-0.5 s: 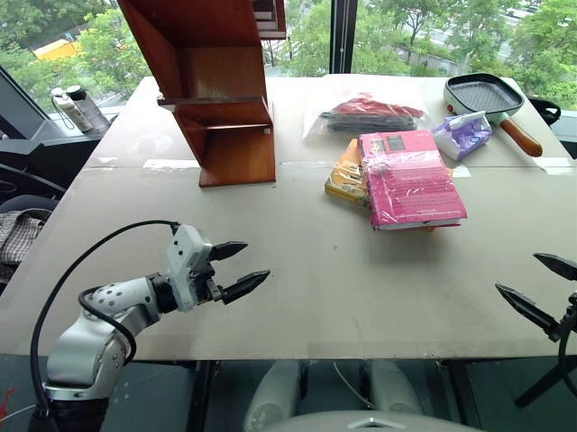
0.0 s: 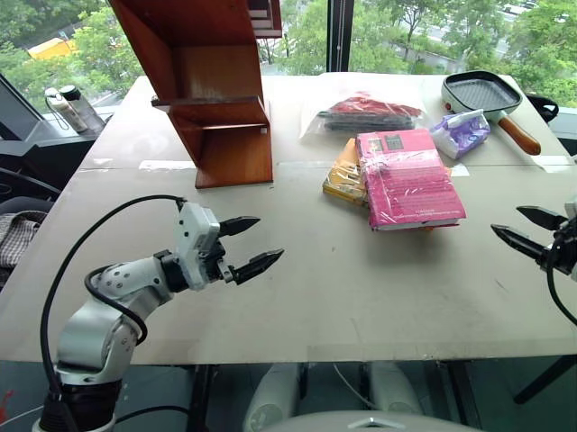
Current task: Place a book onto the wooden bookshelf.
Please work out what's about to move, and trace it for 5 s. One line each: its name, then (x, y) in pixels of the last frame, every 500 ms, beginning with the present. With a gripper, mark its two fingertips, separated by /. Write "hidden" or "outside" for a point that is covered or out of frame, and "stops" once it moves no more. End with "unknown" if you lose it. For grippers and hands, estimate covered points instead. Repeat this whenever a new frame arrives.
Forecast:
pink plastic-wrapped book: (408, 178) (396, 177) (385, 175) (381, 177) (387, 179) (387, 179) (389, 179) (380, 131) (327, 55) (229, 56) (210, 84)
left gripper: (261, 219)/(284, 250) (261, 219)/(285, 252) (262, 219)/(285, 255) (266, 217)/(288, 239) (300, 202)/(309, 214) (352, 184)/(341, 208) (379, 188)/(371, 207) (356, 154)/(350, 165) (298, 77)/(293, 89) (213, 46)/(212, 65) (195, 77)/(195, 93)
right gripper: (516, 208)/(490, 225) (473, 186)/(460, 205) (430, 164)/(430, 186) (431, 163)/(429, 185) (479, 189)/(459, 220) (499, 214)/(464, 263) (490, 217)/(451, 266) (492, 186)/(450, 233) (512, 123)/(466, 171) (515, 97)/(471, 149) (517, 97)/(474, 157)

